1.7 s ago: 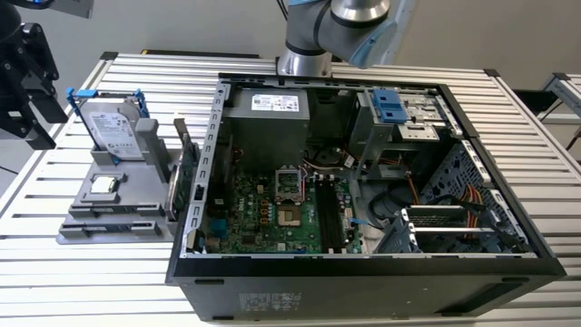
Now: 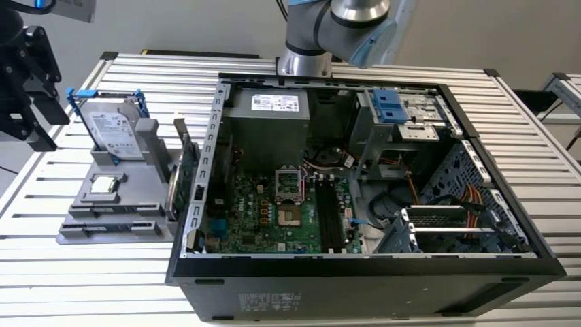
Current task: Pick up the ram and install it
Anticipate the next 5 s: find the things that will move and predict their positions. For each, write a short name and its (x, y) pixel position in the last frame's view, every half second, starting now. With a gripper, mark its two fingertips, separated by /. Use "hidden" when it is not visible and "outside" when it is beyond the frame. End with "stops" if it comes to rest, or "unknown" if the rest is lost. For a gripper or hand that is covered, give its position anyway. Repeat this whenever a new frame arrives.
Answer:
gripper: (62, 103)/(33, 158) (63, 105)/(35, 160) (64, 107)/(36, 161) (65, 108)/(37, 163) (66, 110)/(38, 164) (67, 111)/(39, 165) (68, 112)/(40, 167) (69, 114)/(42, 168) (69, 115)/(43, 169) stops

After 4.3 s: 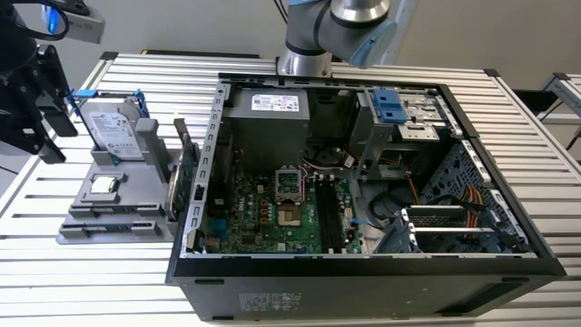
gripper: (70, 116)/(44, 170) (71, 118)/(45, 172) (72, 119)/(46, 173) (73, 120)/(47, 174) (73, 122)/(48, 176) (74, 123)/(49, 177) (76, 124)/(51, 178) (77, 126)/(52, 180) (78, 128)/(53, 181) stops

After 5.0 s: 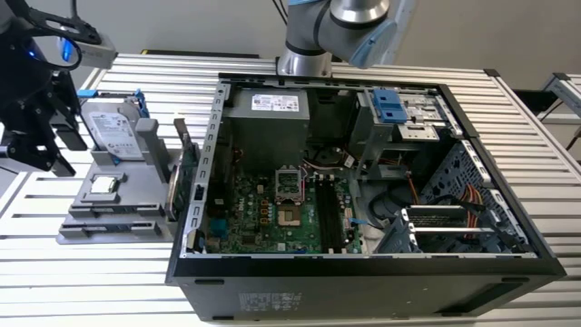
gripper: (81, 131)/(55, 184) (82, 133)/(56, 186) (83, 134)/(57, 187) (84, 136)/(58, 189) (85, 137)/(59, 191) (85, 139)/(60, 193) (86, 141)/(61, 195) (87, 143)/(62, 196) (88, 144)/(63, 198) stops

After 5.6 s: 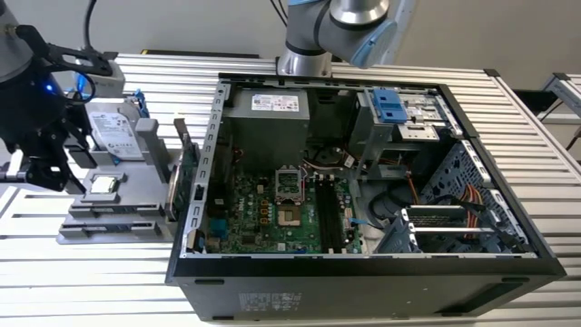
gripper: (91, 150)/(67, 203) (92, 152)/(68, 205) (93, 153)/(69, 206) (94, 154)/(70, 207) (95, 156)/(71, 208) (95, 157)/(72, 209) (96, 158)/(73, 210) (97, 159)/(74, 211) (97, 161)/(75, 213) stops

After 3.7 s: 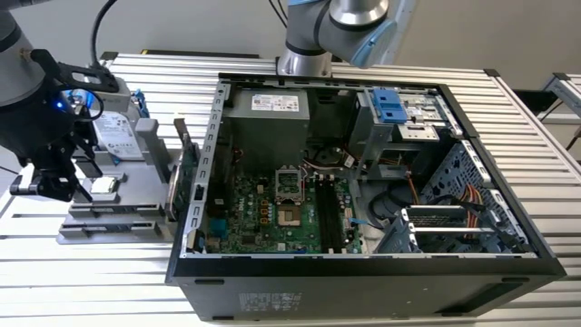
gripper: (97, 160)/(74, 212) (98, 161)/(76, 213) (98, 162)/(77, 215) (99, 164)/(77, 216) (100, 165)/(78, 217) (101, 167)/(79, 219) (101, 169)/(80, 221) (102, 170)/(80, 223) (102, 172)/(81, 224) stops

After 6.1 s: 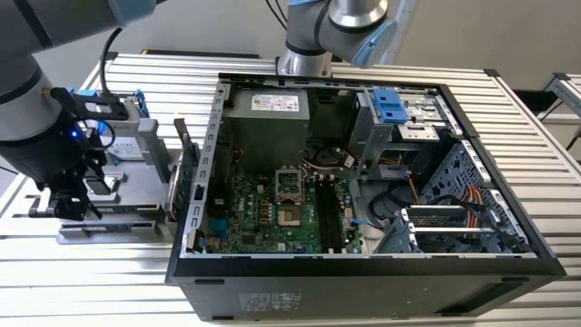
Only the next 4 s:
gripper: (106, 178)/(86, 229) (107, 179)/(87, 230) (107, 180)/(89, 231) (108, 181)/(90, 232) (109, 182)/(90, 233) (110, 183)/(91, 234) (111, 184)/(92, 235) stops

